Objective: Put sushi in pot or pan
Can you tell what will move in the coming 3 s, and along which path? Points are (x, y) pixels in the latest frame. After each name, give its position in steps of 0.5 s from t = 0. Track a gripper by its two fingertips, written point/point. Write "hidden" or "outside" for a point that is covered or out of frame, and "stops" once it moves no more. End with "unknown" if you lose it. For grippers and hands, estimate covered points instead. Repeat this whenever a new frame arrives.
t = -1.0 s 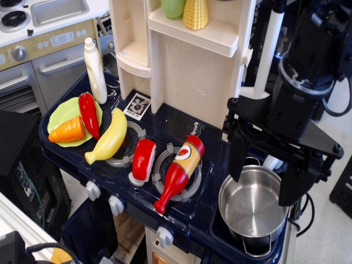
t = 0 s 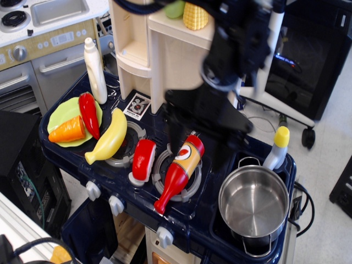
red and white sushi: (144, 160) (144, 160) (145, 161) (144, 164) (160, 156) (208, 148) (241, 187)
black gripper: (174, 153)/(216, 172) (150, 154)/(186, 170) (133, 158)/(163, 171) (130, 164)/(156, 176) (146, 157)/(172, 170) (190, 150)/(220, 165) (224, 190)/(255, 205)

